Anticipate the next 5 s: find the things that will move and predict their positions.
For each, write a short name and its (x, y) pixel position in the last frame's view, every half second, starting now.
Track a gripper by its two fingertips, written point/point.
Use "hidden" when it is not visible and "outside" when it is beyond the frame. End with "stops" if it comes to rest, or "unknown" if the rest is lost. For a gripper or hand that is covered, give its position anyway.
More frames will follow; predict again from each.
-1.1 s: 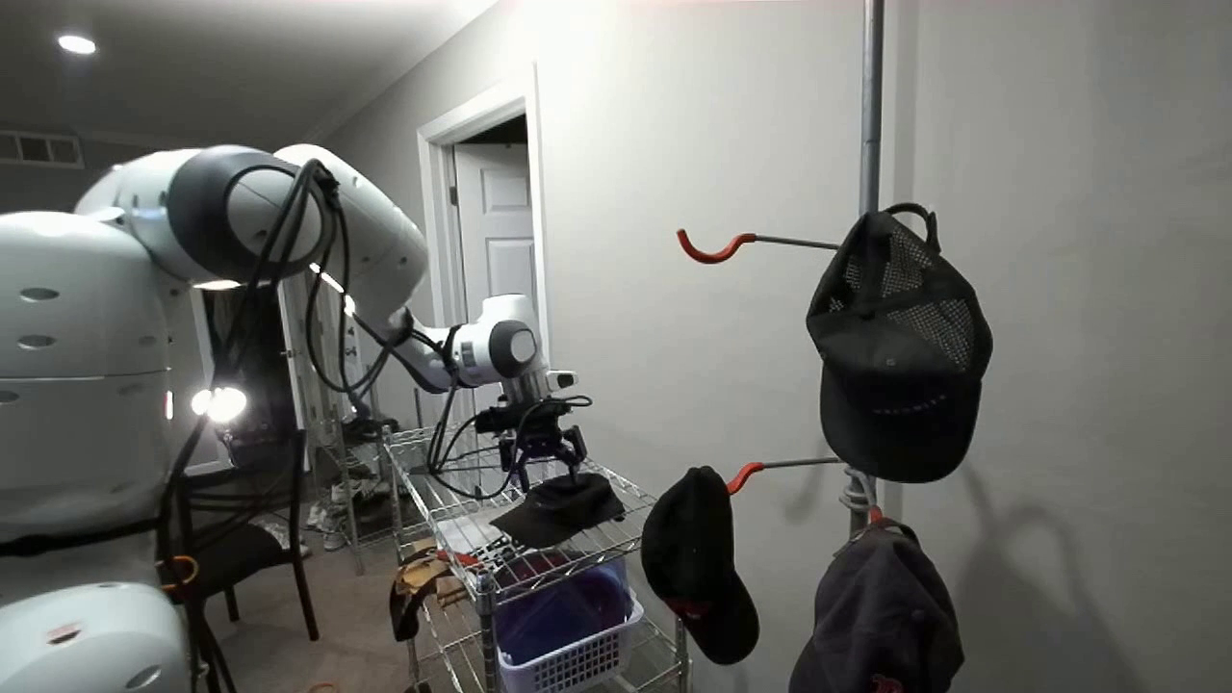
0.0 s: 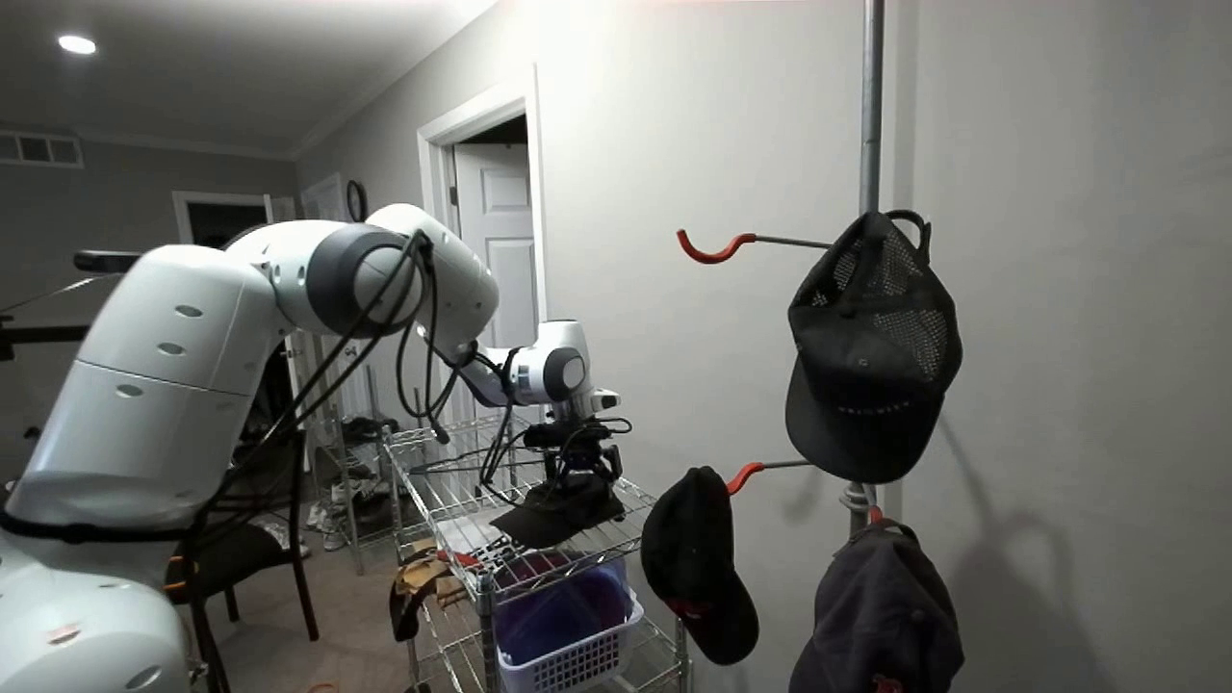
black baseball cap: (562, 508) (562, 510) (561, 506) (552, 471) (542, 405) (553, 335) (569, 280) (585, 236) (629, 235) (665, 256) (676, 266)
gripper: (608, 500)/(569, 500) (597, 509)/(577, 509) (584, 505)/(583, 505) (564, 455)/(562, 455) (540, 375)/(539, 376) (546, 296)/(545, 297) (561, 237)/(560, 238) (572, 184)/(571, 186) (623, 174)/(622, 176) (669, 209)/(667, 210) (682, 229)/(680, 230)

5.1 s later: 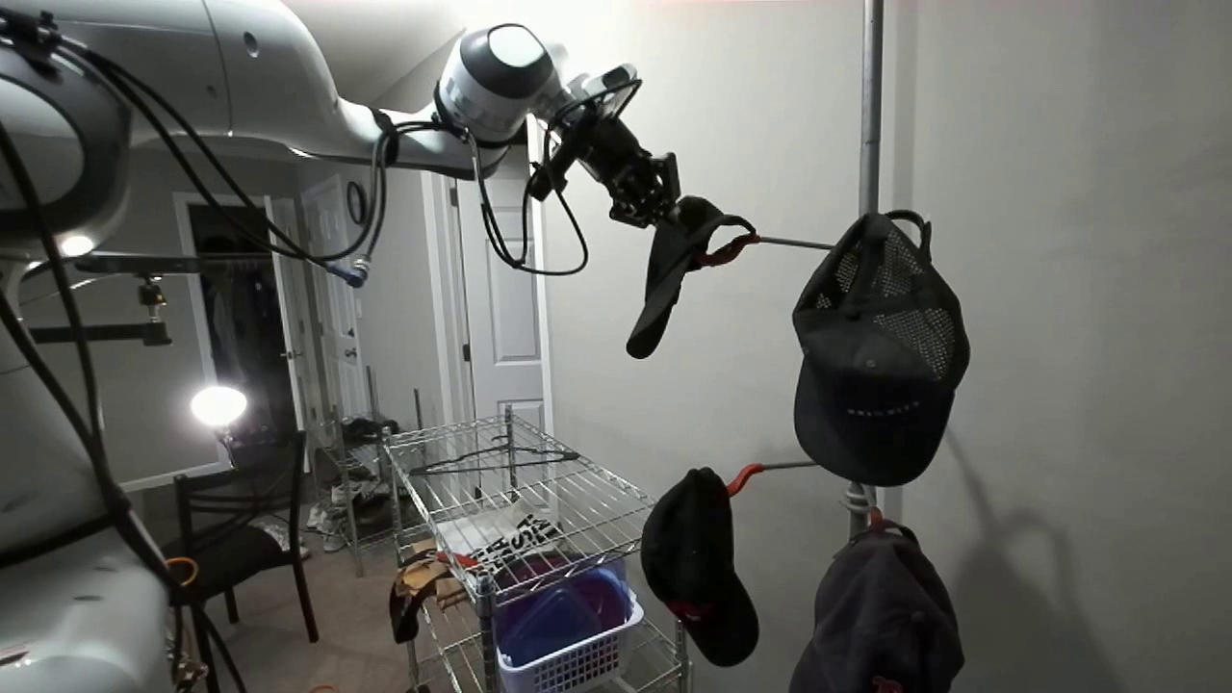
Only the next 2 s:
black baseball cap: (678, 268) (679, 307) (693, 313) stops
gripper: (686, 235)/(685, 236) (684, 283)/(682, 285) (680, 289)/(666, 298) (641, 277)/(609, 301) (578, 288)/(542, 321)

